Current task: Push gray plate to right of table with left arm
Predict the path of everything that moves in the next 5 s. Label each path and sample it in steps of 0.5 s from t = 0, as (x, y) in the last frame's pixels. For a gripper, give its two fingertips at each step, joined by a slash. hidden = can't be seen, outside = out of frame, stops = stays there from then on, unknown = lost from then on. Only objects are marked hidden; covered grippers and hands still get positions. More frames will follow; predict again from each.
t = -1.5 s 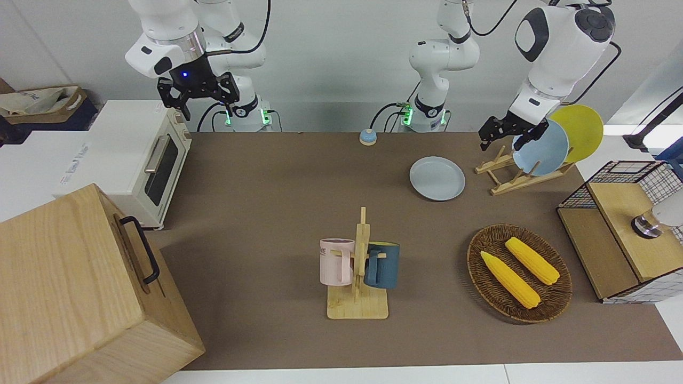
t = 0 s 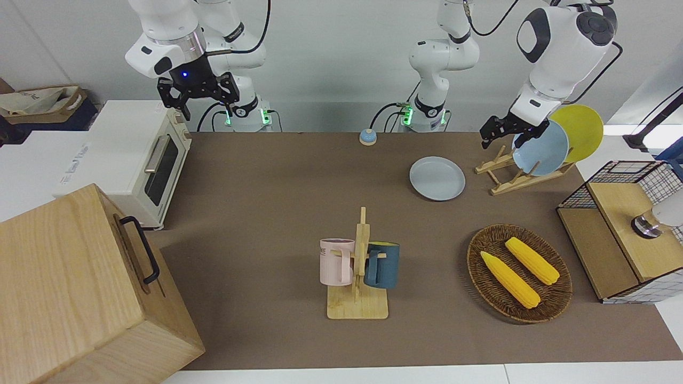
right gripper: (483, 147)/(518, 147) (477, 152)/(510, 152) (471, 157)/(503, 156) (465, 163)/(494, 162) (458, 169)/(486, 167) (454, 172)/(481, 171) (450, 175)/(477, 174) (447, 177)/(473, 176) (447, 179)/(469, 178) (452, 180)/(461, 180) (455, 180)/(458, 180)

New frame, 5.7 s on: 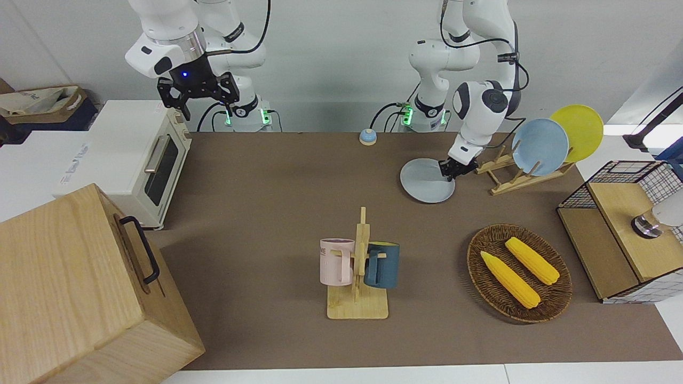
gray plate: (428, 180) (414, 182) (399, 182) (373, 185) (346, 189) (324, 191) (307, 193) (295, 194) (288, 193) (282, 192) (281, 192)
right gripper: (447, 180)/(450, 180) (433, 181)/(436, 181) (418, 180)/(422, 180) (391, 182)/(395, 182) (364, 185)/(367, 185) (343, 186)/(346, 186) (326, 186)/(329, 186) (313, 187)/(320, 186) (306, 188)/(318, 184) (298, 189)/(317, 183) (317, 186)/(340, 178)

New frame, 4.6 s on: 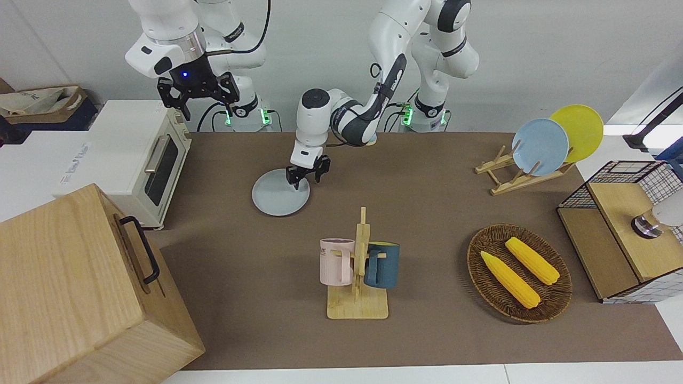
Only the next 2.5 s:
right gripper: (297, 189)/(317, 182) (321, 186)/(345, 177) (346, 182)/(374, 172) (377, 177)/(408, 166) (420, 167)/(452, 159) (463, 157)/(496, 153)

